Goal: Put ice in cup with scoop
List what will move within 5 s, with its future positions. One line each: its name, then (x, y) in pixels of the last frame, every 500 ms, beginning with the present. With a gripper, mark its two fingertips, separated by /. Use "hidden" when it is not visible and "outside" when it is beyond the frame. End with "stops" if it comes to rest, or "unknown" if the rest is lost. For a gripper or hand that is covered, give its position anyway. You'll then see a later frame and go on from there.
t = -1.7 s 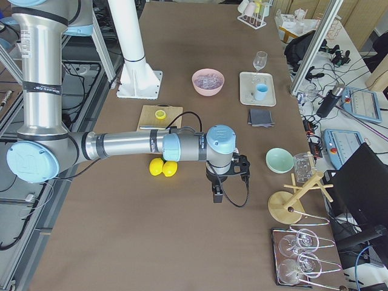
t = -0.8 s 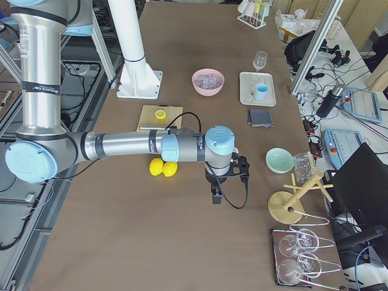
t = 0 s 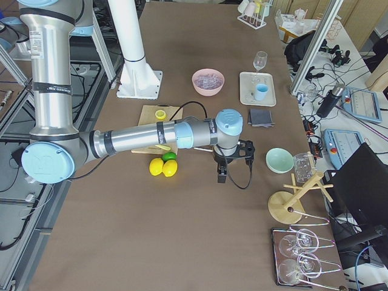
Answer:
metal scoop: (222, 151) (222, 151) (222, 151) (222, 151) (222, 151) (222, 149) (220, 145) (221, 135) (225, 118) (221, 105) (216, 93)
robot's left gripper: outside outside/(217, 0) (222, 2)/(219, 7) (222, 18)/(216, 22) (219, 32)/(210, 34) (217, 47)/(206, 50) (218, 58)/(206, 59) (221, 66)/(209, 67) (219, 68)/(206, 69) (219, 71)/(206, 72) (218, 76)/(206, 77)
robot's right gripper: (220, 161)/(220, 181) (223, 140)/(220, 156) (212, 134)/(210, 149) (203, 140)/(201, 153) (202, 147)/(201, 160) (203, 148)/(202, 157) (197, 146)/(197, 149) (200, 137)/(200, 140) (206, 127)/(207, 130) (203, 110)/(206, 112) (201, 106)/(205, 106)

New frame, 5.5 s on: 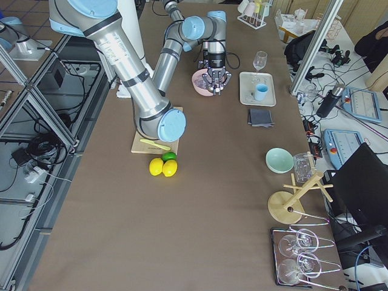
robot's right gripper: (214, 97)/(218, 97) (213, 88)/(217, 88) (210, 86)/(213, 86) (211, 85)/(215, 85) (211, 85)/(214, 85) (213, 86)/(216, 86) (216, 86)/(219, 86) (213, 88)/(216, 88) (209, 96)/(212, 96) (207, 101)/(210, 101) (206, 99)/(210, 99)

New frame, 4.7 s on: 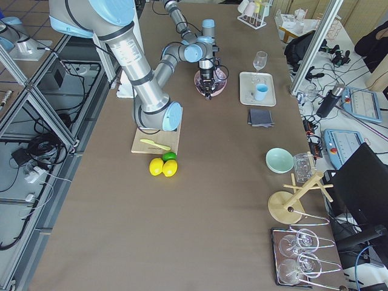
metal scoop: (210, 81) (211, 80) (210, 78) (209, 75) (209, 73) (221, 73) (235, 79) (249, 85) (262, 91) (258, 87) (256, 84)
robot's left gripper: (217, 75)/(204, 75) (216, 75)/(204, 76) (216, 75)/(204, 76) (216, 75)/(204, 76) (216, 76)/(203, 76) (216, 75)/(204, 76) (217, 68)/(205, 69) (218, 56)/(207, 59) (221, 50)/(212, 55) (230, 31)/(222, 39) (226, 9)/(222, 17)
robot's right gripper: (207, 100)/(210, 100) (206, 98)/(209, 98) (206, 96)/(209, 96) (204, 95)/(207, 95) (202, 94)/(205, 95) (213, 95)/(216, 96) (224, 109)/(227, 111) (232, 108)/(234, 110) (245, 97)/(247, 100) (244, 89)/(246, 91) (237, 87)/(238, 90)

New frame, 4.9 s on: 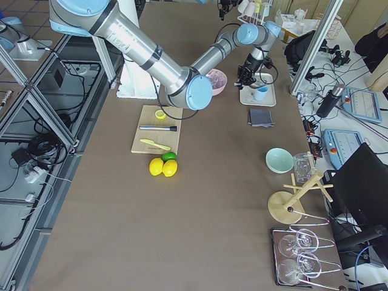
metal scoop: (256, 84) (255, 84) (255, 85) (254, 85) (254, 85) (254, 85) (254, 85) (255, 85) (256, 84) (259, 88) (262, 96)
robot's left gripper: (228, 15)/(223, 22) outside/(217, 5) outside/(215, 0) stops
robot's right gripper: (238, 87)/(240, 90) (235, 88)/(237, 90) (237, 87)/(239, 89) (238, 88)/(241, 90) (238, 87)/(241, 89) (239, 87)/(242, 89) (240, 88)/(243, 89) (242, 86)/(245, 88) (244, 85)/(247, 87) (247, 86)/(251, 88) (249, 96)/(252, 98)

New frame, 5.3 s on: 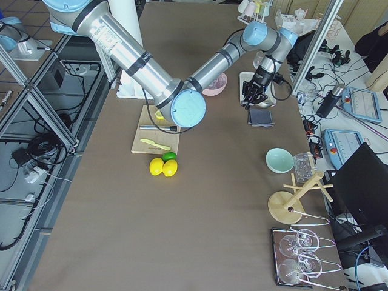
metal scoop: (263, 101) (251, 121) (239, 141) (231, 152) (227, 157) (223, 163) (221, 165) stops
robot's right gripper: (243, 106)/(246, 108) (219, 122)/(221, 125) (207, 142)/(207, 145) (206, 153)/(206, 157) (202, 158)/(202, 162) (198, 161)/(198, 164) (197, 160)/(197, 165) (202, 153)/(200, 168) (228, 152)/(225, 169) (229, 161)/(228, 183) (214, 179)/(213, 202)

